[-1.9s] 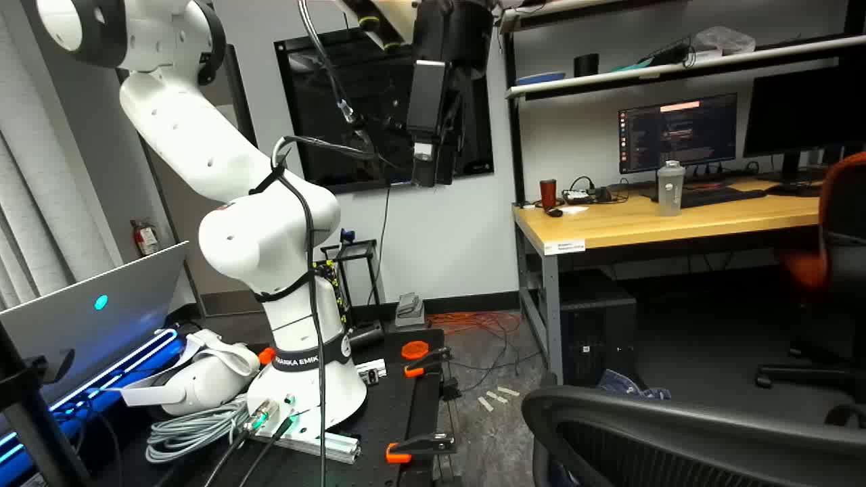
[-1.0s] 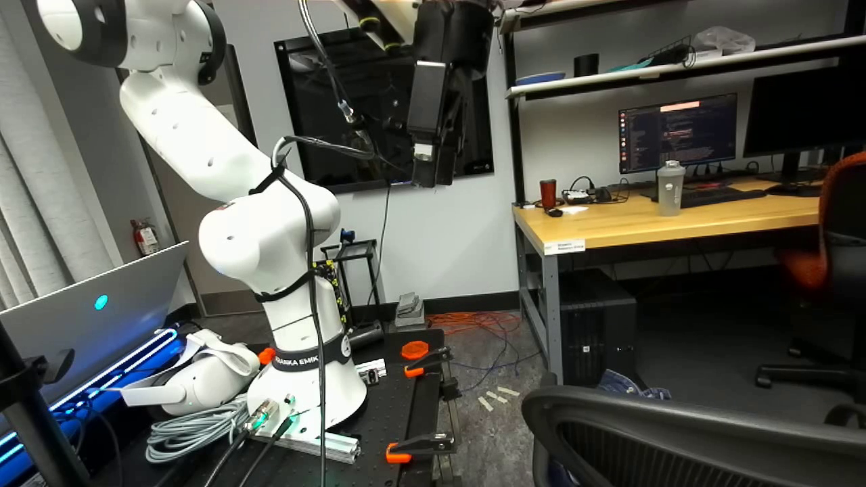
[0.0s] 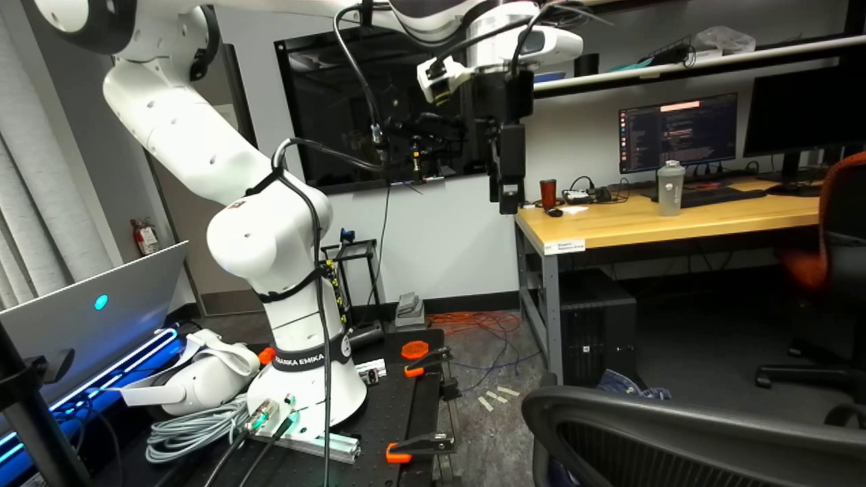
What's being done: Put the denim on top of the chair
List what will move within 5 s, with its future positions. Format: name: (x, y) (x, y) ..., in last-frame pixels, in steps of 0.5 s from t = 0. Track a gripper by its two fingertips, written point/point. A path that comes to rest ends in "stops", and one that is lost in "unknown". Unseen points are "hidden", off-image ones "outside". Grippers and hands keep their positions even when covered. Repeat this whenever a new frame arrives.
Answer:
gripper: (508, 212)/(498, 202) (521, 219)/(507, 207) (525, 230)/(511, 217) (556, 267)/(537, 252) (577, 285)/(556, 270) (591, 281)/(570, 266) (583, 308)/(567, 290) (596, 343)/(581, 323) (618, 355)/(605, 334) (618, 358)/(603, 337) (626, 377)/(604, 356)

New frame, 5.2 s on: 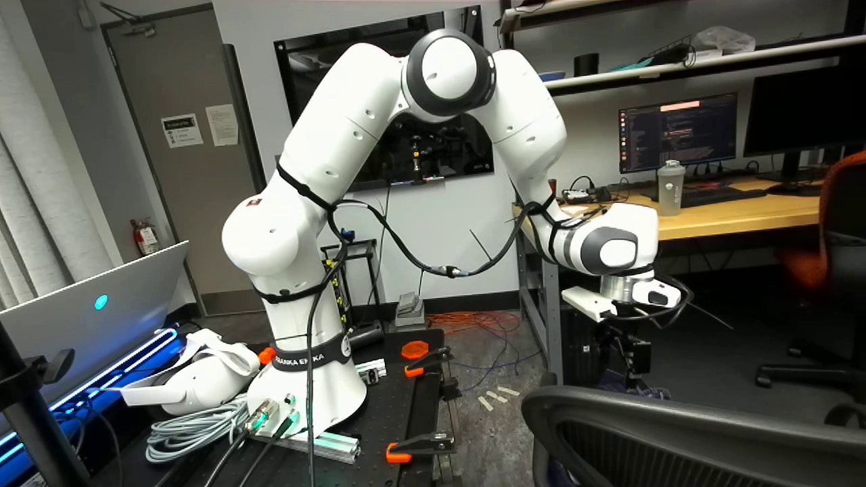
blue denim garment: (633, 436) (633, 436) (633, 436) (634, 435) (637, 426) (661, 397) (706, 357) (749, 311) (777, 277) (795, 250) (809, 238)
gripper: (629, 386)/(604, 365) (630, 407)/(602, 384) (630, 414)/(608, 396) (633, 404)/(628, 399) (646, 386)/(643, 383) (686, 325)/(682, 322) (742, 235)/(737, 233) (812, 133)/(805, 133) outside outside outside

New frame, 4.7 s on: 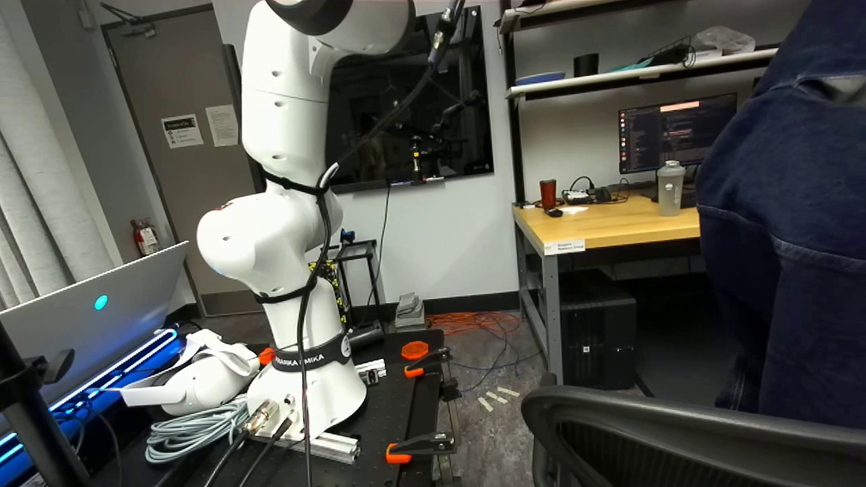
blue denim garment: (804, 237) (815, 240) (825, 243) (837, 250) (845, 264) (835, 310) (819, 368) (802, 426) stops

